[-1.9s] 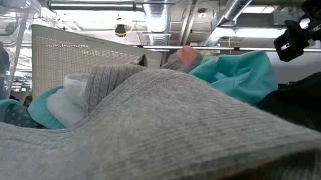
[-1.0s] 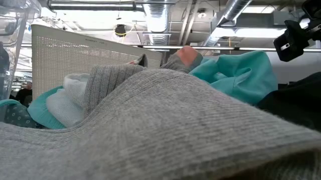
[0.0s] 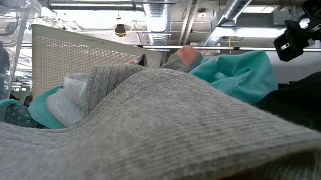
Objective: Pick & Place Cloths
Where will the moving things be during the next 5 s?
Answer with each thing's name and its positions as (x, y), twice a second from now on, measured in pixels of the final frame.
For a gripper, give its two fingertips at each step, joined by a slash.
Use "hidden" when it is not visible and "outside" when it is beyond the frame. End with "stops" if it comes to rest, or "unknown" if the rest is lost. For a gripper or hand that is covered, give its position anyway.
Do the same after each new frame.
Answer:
robot's right gripper: outside/(284, 24) outside/(284, 23) outside/(284, 24) outside/(284, 24) outside/(284, 24) (309, 4)/(278, 26) outside/(279, 13) outside/(281, 7) outside outside outside

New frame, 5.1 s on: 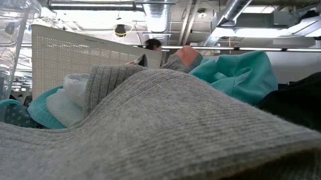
gray sock with coral stripes: (175, 61) (175, 61) (175, 61) (176, 62) (179, 48) (205, 26) (228, 46) (225, 64) hidden hidden hidden
robot's right gripper: outside (203, 0)/(199, 12) (189, 40)/(187, 45) (185, 57)/(186, 60) (192, 14)/(192, 14) outside (227, 15)/(227, 15) (227, 41)/(227, 41) (224, 52)/(226, 51) (229, 12)/(234, 21) outside

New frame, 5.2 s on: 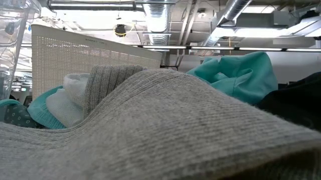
robot's left gripper: outside outside (120, 62)/(117, 60) (121, 71)/(120, 70) (118, 76)/(118, 76) (126, 3)/(126, 3) (116, 5)/outside (129, 68)/(125, 70) (127, 73)/(127, 73) outside outside

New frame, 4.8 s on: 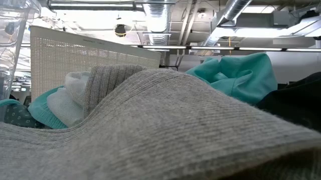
robot's right gripper: outside outside outside outside outside outside outside (220, 8)/(220, 8) (224, 46)/(224, 46) (222, 63)/(222, 63) (226, 70)/(229, 70)

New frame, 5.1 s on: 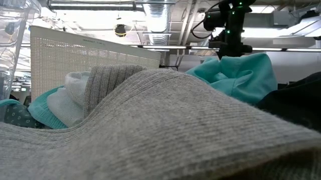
gray ribbed sock with pink trim: (155, 129) (155, 129) (155, 129) (155, 129) (154, 130) (148, 132) (137, 51) (128, 22) (120, 12) (114, 4) (114, 3)
teal drawstring shorts: (160, 95) (160, 95) (160, 95) (160, 95) (160, 95) (160, 94) (160, 64) (154, 57) (146, 58) (141, 59) (141, 58)
robot's left gripper: outside outside outside (145, 16)/outside (153, 75)/(136, 70) (138, 104)/(136, 104) outside outside outside outside outside
robot's right gripper: (225, 70)/(230, 70) outside/(214, 1) outside outside outside outside outside outside outside outside outside

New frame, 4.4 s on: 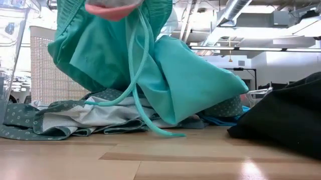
gray ribbed sock with pink trim: (113, 4) (114, 3) (115, 3) (152, 6) (213, 11) (247, 35) (233, 66) (223, 84) hidden hidden hidden
teal drawstring shorts: (140, 59) (141, 58) (142, 57) (130, 63) (109, 75) (100, 79) stops
robot's left gripper: outside outside outside outside outside outside outside outside (127, 17)/(126, 5) outside outside
robot's right gripper: outside outside outside outside outside (240, 12)/(240, 12) (222, 58)/(222, 58) (222, 73)/(225, 73) (222, 12)/(231, 18) outside outside

